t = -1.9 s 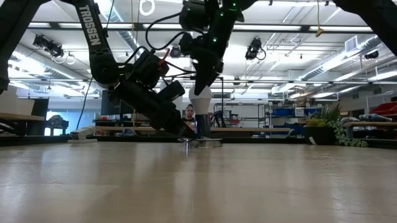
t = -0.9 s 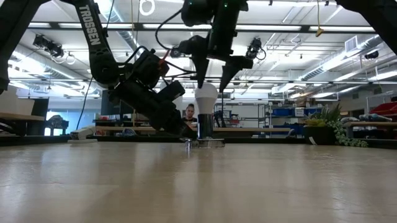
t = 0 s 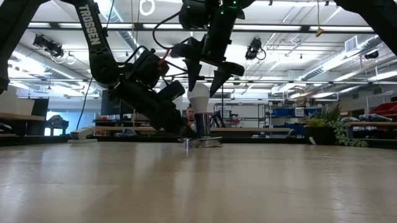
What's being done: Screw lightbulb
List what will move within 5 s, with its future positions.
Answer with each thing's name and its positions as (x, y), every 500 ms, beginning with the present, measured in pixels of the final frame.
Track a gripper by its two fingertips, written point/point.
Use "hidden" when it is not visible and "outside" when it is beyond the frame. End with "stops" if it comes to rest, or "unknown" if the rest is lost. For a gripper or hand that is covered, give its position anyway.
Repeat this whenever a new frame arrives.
robot's right gripper: (190, 90)/(210, 96) (191, 91)/(210, 96) (194, 92)/(204, 93) (193, 75)/(195, 79) (196, 79)/(199, 82) (195, 82)/(205, 88) (196, 85)/(207, 91) (199, 89)/(202, 91) (188, 79)/(191, 82) (193, 81)/(207, 85) (195, 91)/(209, 95)

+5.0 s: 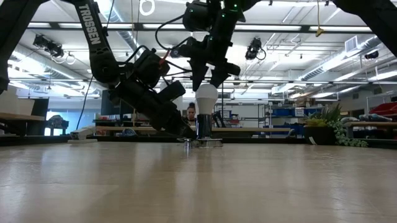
robot's right gripper: (195, 91)/(209, 95) (192, 89)/(193, 91) (189, 75)/(199, 80) (195, 89)/(212, 91) (197, 93)/(208, 95) (200, 93)/(199, 93) (198, 80)/(209, 82) (193, 91)/(212, 96) (200, 96)/(206, 98) (200, 93)/(199, 95) (192, 82)/(207, 89)

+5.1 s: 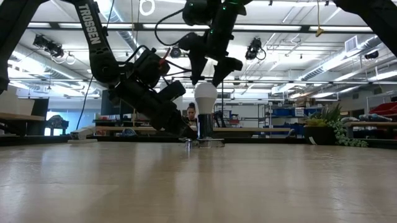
white light bulb: (206, 100) (205, 100) (204, 100) (199, 101) (200, 102) (200, 101) (202, 99) (224, 94) (235, 126) (237, 133) (254, 135)
robot's right gripper: (193, 84)/(210, 89) (197, 92)/(210, 96) (203, 91)/(201, 93) (190, 75)/(202, 83) (195, 82)/(202, 84) (194, 95)/(199, 99) (196, 91)/(199, 94) (219, 71)/(223, 74) (227, 117)/(234, 125) (221, 119)/(231, 125) (244, 115)/(247, 114)

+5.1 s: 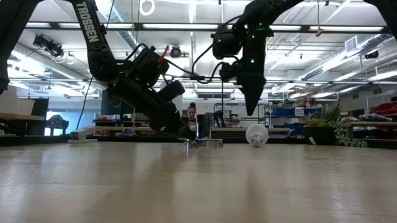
white light bulb: (257, 136) (272, 136) (287, 136) (298, 136) (304, 136) (302, 136) (291, 136) (270, 136) (259, 136) (268, 136) (287, 136)
robot's left gripper: (194, 137)/(194, 137) (193, 135)/(193, 135) (196, 132)/(197, 132) (199, 120)/(199, 120) (195, 99)/(195, 99) (187, 88)/(187, 88) (175, 85)/(175, 85) (155, 69)/(155, 69) (140, 63)/(140, 63) (139, 62)/(139, 62) (129, 53)/(129, 53)
robot's right gripper: (248, 115)/(249, 114) (240, 121)/(240, 121) (230, 94)/(230, 94) (240, 94)/(240, 94) (261, 78)/(261, 78) (277, 74)/(276, 74) (281, 77)/(281, 77) (288, 75)/(288, 75) (293, 70)/(293, 70) stops

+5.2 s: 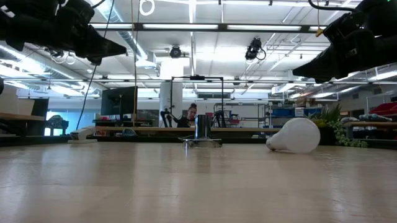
white light bulb: (294, 136) (302, 136) (301, 136) (290, 136) (276, 136) (265, 136) (267, 136) (281, 136) (293, 136) (299, 136) (299, 136)
robot's left gripper: (126, 50)/(126, 50) (118, 54)/(118, 54) (108, 46)/(108, 46) (110, 60)/(110, 60) (111, 63)/(111, 63) (111, 63)/(111, 63) (111, 67)/(111, 67) (111, 68)/(111, 67) (112, 58)/(112, 58) stops
robot's right gripper: (293, 72)/(293, 72) (295, 76)/(294, 76) (296, 77)/(296, 77) (304, 78)/(304, 78) (305, 67)/(305, 67) (303, 60)/(303, 60) (302, 70)/(302, 70) stops

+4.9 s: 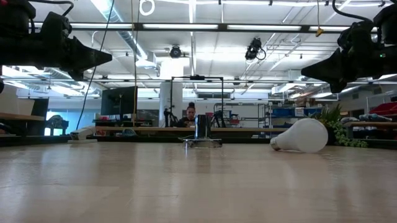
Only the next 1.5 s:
white light bulb: (300, 136) (295, 136) (283, 136) (273, 136)

